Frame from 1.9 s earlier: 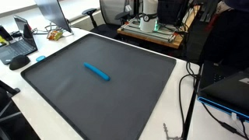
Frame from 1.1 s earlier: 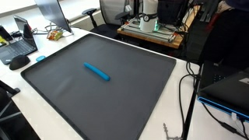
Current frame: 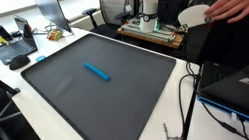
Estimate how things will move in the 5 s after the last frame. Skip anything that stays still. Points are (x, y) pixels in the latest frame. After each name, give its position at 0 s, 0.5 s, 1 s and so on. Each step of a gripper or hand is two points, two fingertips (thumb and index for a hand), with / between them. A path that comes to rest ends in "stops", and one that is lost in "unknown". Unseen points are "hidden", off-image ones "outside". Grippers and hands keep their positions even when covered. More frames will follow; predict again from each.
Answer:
white dough scraper: (195, 16) hidden hidden hidden hidden (128, 3) (125, 6) (123, 8) (113, 13) (104, 18) (98, 22)
human hand: (208, 16)/(204, 13) outside outside outside (244, 43)/(238, 48) outside outside outside outside outside outside
gripper: outside outside outside outside outside outside (126, 8)/(127, 8) (125, 10)/(126, 10) (119, 28)/(119, 28) (105, 26)/(106, 26) (100, 28)/(101, 29)

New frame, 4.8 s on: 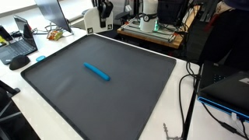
white dough scraper: (98, 21) (97, 24) (98, 35) (101, 47) (102, 57) (101, 62) (100, 66) (99, 70) (100, 71) (100, 73) (101, 75)
gripper: (101, 27)/(102, 27) (100, 30)/(100, 30) (100, 34)/(100, 34) (105, 49)/(105, 49) (105, 59)/(105, 59) (104, 60)/(104, 60) (103, 67)/(103, 68) (102, 70)/(102, 70) (103, 72)/(104, 72) (103, 73)/(104, 73) (103, 74)/(104, 75)

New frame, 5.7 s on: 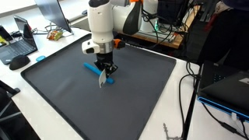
white dough scraper: (103, 78) (100, 74) (98, 71) (95, 68) (95, 69) (95, 70) (95, 72) (95, 74) (94, 71) (92, 67) (90, 64)
gripper: (107, 77)/(107, 77) (109, 78)/(109, 78) (100, 72)/(100, 72) (98, 69)/(98, 69) (98, 69)/(98, 69) (99, 70)/(99, 70) (99, 71)/(100, 72) (100, 73)/(100, 73) (102, 76)/(103, 77) (95, 69)/(95, 69) (93, 65)/(93, 65)

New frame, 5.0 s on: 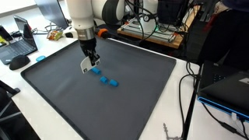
white dough scraper: (90, 64) (91, 64) (92, 65) (92, 65) (93, 66) (94, 66) (95, 67) (96, 68) (95, 68) (91, 61) (90, 58)
gripper: (93, 65)/(93, 65) (94, 65)/(95, 65) (94, 65)/(95, 65) (95, 66)/(95, 66) (96, 66)/(96, 66) (97, 66)/(97, 66) (98, 68)/(98, 68) (100, 70)/(100, 70) (99, 68)/(99, 69) (92, 60)/(92, 61) (91, 57)/(91, 58)

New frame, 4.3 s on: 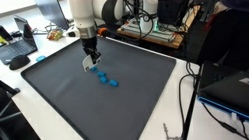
white dough scraper: (91, 62) (90, 59) (90, 57) (91, 59) (90, 61) (91, 62) (92, 64) (93, 66) (92, 64) (91, 52) (90, 33)
gripper: (94, 63)/(94, 63) (90, 57)/(90, 58) (92, 59)/(93, 59) (93, 61)/(93, 61) (93, 62)/(94, 62) (94, 63)/(94, 63) (95, 65)/(95, 65) (97, 68)/(97, 68) (95, 66)/(96, 66) (93, 54)/(93, 55) (93, 38)/(93, 38)

